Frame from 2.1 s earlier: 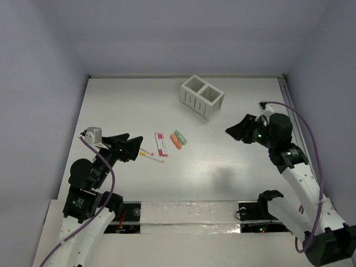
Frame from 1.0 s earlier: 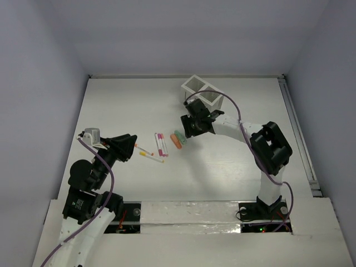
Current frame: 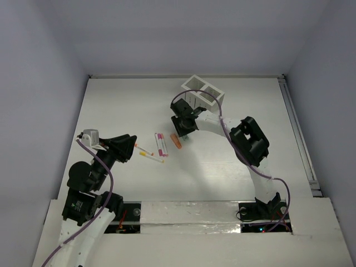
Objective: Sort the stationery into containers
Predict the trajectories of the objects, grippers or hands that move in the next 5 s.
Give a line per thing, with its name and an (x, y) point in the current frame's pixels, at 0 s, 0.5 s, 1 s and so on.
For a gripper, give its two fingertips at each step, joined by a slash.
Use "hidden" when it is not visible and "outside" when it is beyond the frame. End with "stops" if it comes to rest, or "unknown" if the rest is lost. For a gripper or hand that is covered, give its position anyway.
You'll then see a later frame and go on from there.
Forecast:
orange correction tape: (176, 141) (176, 141) (176, 141) (176, 141) (176, 141) (176, 141) (176, 141) (177, 138) (189, 116) (215, 85) (212, 90)
robot's left gripper: (129, 134)/(135, 135) (129, 134)/(135, 135) (129, 134)/(135, 135) (126, 122)/(133, 123) (127, 121)/(134, 123) (128, 122)/(134, 122) (126, 120)/(128, 121) (124, 120)/(128, 120) (127, 119)/(131, 119) (146, 122)/(150, 122) (153, 134)/(161, 132)
robot's right gripper: (181, 134)/(186, 132) (182, 126)/(185, 124) (209, 75)/(213, 75) (207, 85)/(211, 85) (206, 90)/(212, 89) (203, 90)/(203, 90) (172, 139)/(182, 134) (174, 139)/(177, 138) (184, 107)/(187, 106) (214, 79)/(217, 79) (210, 84)/(214, 83)

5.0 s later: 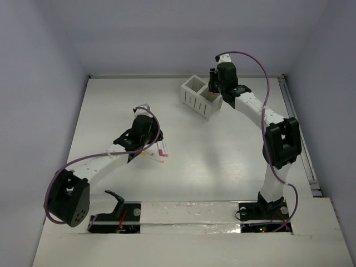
orange correction tape: (212, 90) (207, 95) (209, 98) (209, 98) hidden hidden (209, 98) stops
pink-capped marker: (159, 145) (159, 145) (158, 145) (157, 145) (156, 141) (160, 119) (181, 88) (194, 76) (197, 80) (196, 86) (195, 91)
robot's left gripper: (153, 134)/(161, 132) (153, 137)/(160, 135) (154, 137)/(158, 136) (154, 140)/(158, 139) (154, 137)/(156, 137) (153, 102)/(155, 101) (179, 69)/(181, 69) (192, 63)/(194, 62) (194, 68)/(196, 67) (185, 78)/(198, 76) (157, 75)/(162, 73)
robot's right gripper: (210, 84)/(214, 83) (205, 85)/(215, 85) (204, 87)/(214, 86) (186, 91)/(194, 89) (185, 109)/(191, 108) (190, 121)/(193, 120) (199, 133)/(199, 133) (198, 138)/(198, 138) (199, 137)/(199, 137) (198, 139)/(200, 139) (175, 142)/(175, 142)

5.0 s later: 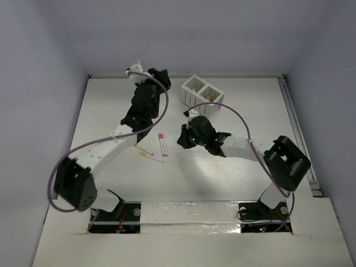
peach-capped marker: (165, 145) (164, 145) (161, 145) (162, 145) (163, 144) (162, 142) (166, 142) (179, 96) (197, 78) (196, 83) (196, 88)
robot's left gripper: (159, 73)/(165, 70) (136, 133)/(143, 128) (133, 149)/(141, 143) (132, 151)/(140, 145) (134, 152)/(141, 146) (132, 154)/(141, 147) (129, 153)/(138, 145) (131, 150)/(139, 143) (132, 148)/(139, 142) stops
robot's right gripper: (177, 142)/(177, 142) (166, 144)/(169, 143) (164, 143)/(167, 142) (161, 141)/(165, 140) (161, 140)/(163, 140) (161, 137)/(164, 135) (164, 134)/(164, 134) (181, 79)/(181, 79) (198, 64)/(198, 64) (193, 71)/(198, 70) (199, 67)/(200, 67)

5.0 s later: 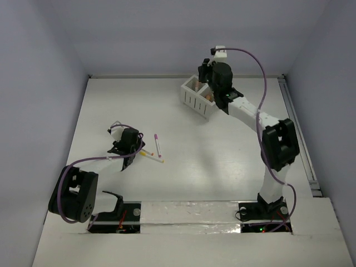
orange-capped marker: (142, 149) (143, 149) (143, 148) (142, 145) (142, 127) hidden hidden hidden hidden hidden (194, 87)
yellow-capped marker: (152, 157) (152, 157) (152, 158) (150, 161) (146, 167) stops
robot's left gripper: (132, 147)/(139, 141) (133, 145)/(138, 140) (134, 143)/(138, 140) (137, 142)/(139, 141) (135, 127)/(137, 126) (155, 72)/(157, 71) (180, 63)/(182, 63) (190, 64)/(192, 64) (189, 66)/(193, 65) (187, 67)/(195, 66) (130, 80)/(138, 76)
robot's right gripper: (199, 67)/(200, 67) (188, 104)/(191, 104) (179, 118)/(184, 117) (178, 121)/(183, 119) (179, 124)/(185, 123) (200, 121)/(200, 121) (204, 130)/(204, 130) (204, 131)/(204, 131) (204, 132)/(204, 132) (201, 133)/(201, 133) (170, 130)/(172, 129)

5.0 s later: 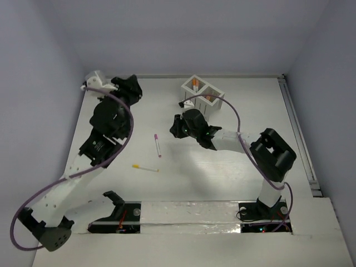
magenta-capped marker: (158, 145) (158, 145) (158, 145) (162, 143) (176, 119) (191, 94) (199, 82) (199, 87) stops
robot's left gripper: (130, 80)/(138, 76) (132, 137)/(135, 135) (124, 140)/(127, 138) (118, 130)/(122, 127) (109, 129)/(113, 126) (106, 125)/(111, 123) (110, 124)/(115, 121) (112, 122)/(117, 120) (110, 121)/(111, 120) (105, 122)/(109, 120) (105, 122)/(110, 119)
robot's right gripper: (170, 130)/(172, 129) (153, 142)/(161, 139) (156, 138)/(160, 136) (158, 137)/(158, 137) (166, 129)/(166, 129) (203, 63)/(203, 63) (197, 65)/(197, 65) (194, 74)/(202, 73) (169, 96)/(169, 96) (141, 143)/(147, 135) (137, 173)/(142, 162)

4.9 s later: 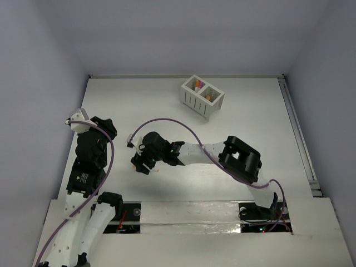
yellow-capped marker: (146, 168) (145, 167) (145, 167) hidden (154, 156) (154, 156) (154, 156) (158, 155) (158, 155) (167, 147) (176, 113)
robot's left gripper: (104, 122)/(109, 119) (105, 122)/(110, 119) (104, 122)/(109, 119) (107, 123)/(113, 120) (110, 123)/(115, 121) stops
robot's right gripper: (136, 170)/(141, 160) (141, 165)/(143, 161) (145, 159)/(145, 158) (148, 145)/(148, 145) (173, 94)/(173, 94) (150, 151)/(157, 145) (152, 152)/(157, 149) (153, 152)/(156, 151) (155, 150)/(155, 150) (160, 146)/(160, 146) (175, 105)/(175, 105)

